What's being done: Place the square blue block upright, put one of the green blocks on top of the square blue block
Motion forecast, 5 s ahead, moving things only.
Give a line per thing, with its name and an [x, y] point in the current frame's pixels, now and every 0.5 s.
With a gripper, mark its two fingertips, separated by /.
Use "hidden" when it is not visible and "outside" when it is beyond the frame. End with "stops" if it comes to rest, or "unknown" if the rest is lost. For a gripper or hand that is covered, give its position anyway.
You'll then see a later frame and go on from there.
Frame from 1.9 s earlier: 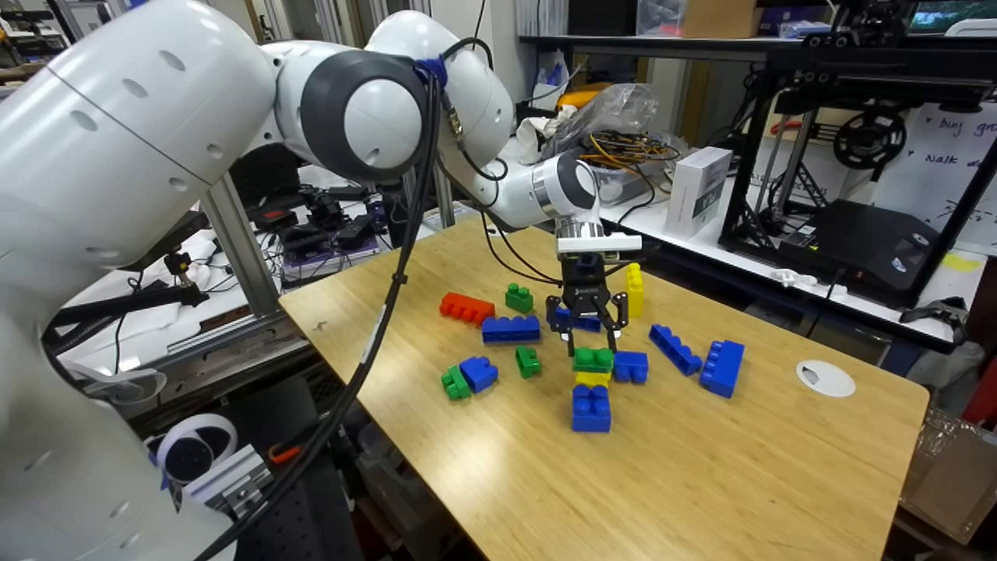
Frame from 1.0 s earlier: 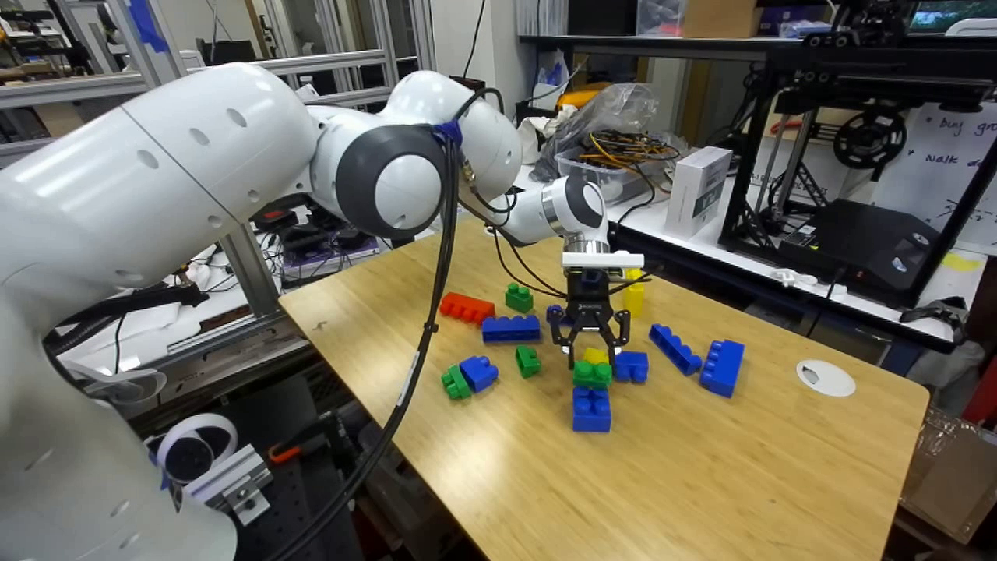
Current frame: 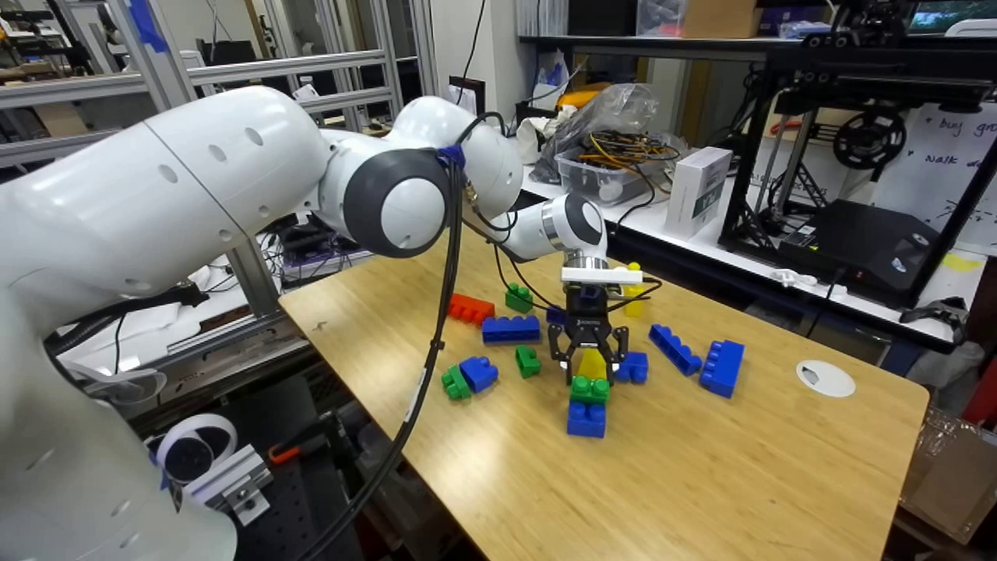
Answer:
green square block: [589, 390] [590, 401] [590, 413] stops
blue square block: [586, 416] [586, 429] [586, 443] stops
gripper: [609, 386]/[572, 385] [606, 398]/[569, 396] [610, 410]/[572, 407] [608, 414]/[570, 411] [611, 414]/[566, 410] [621, 397]/[570, 395] [648, 320]/[598, 326] [668, 309]/[613, 310] [674, 336]/[615, 332] [624, 399]/[562, 386] [569, 426]/[515, 423]

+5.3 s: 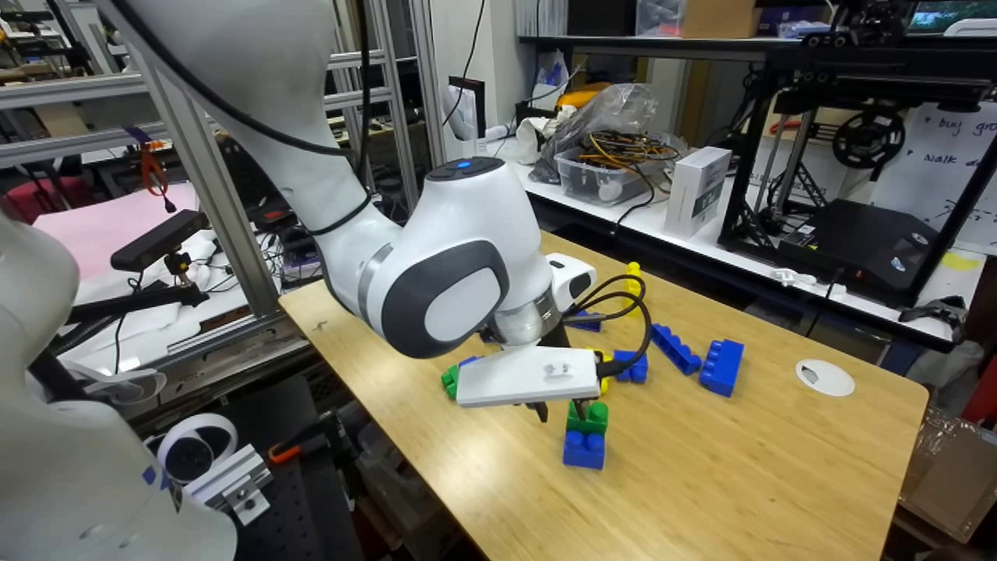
gripper: [582, 411]/[545, 415] [573, 390]/[570, 390] [586, 389]/[585, 389] [590, 393]/[589, 393] [586, 401]/[585, 402] [586, 400]/[585, 401] [586, 399]/[586, 399] [575, 377]/[575, 377] [568, 323]/[567, 323] [559, 302]/[558, 302] [544, 307]/[543, 307]

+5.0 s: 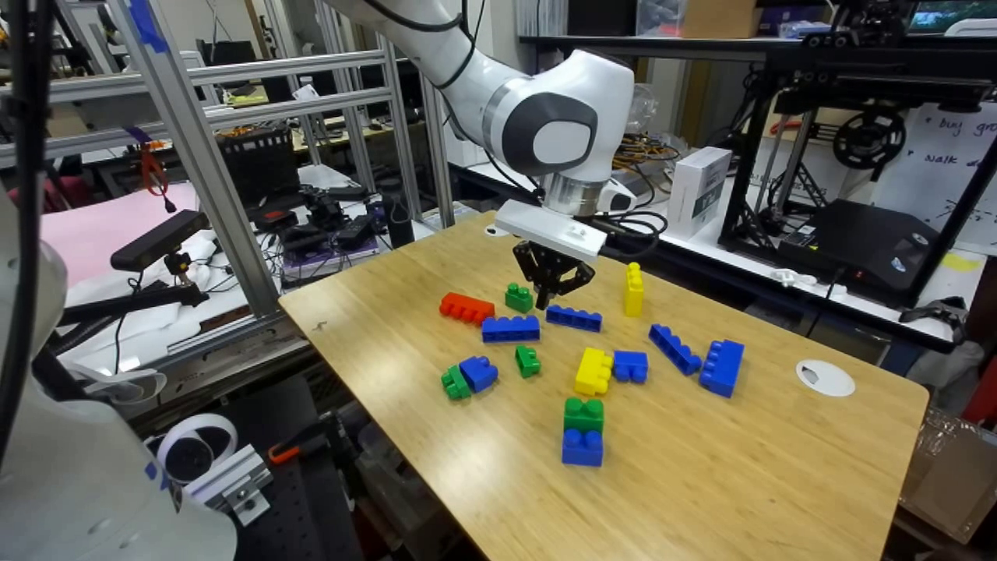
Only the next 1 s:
gripper: [544, 307]/[543, 307] [533, 324]/[509, 312] [539, 347]/[494, 327]

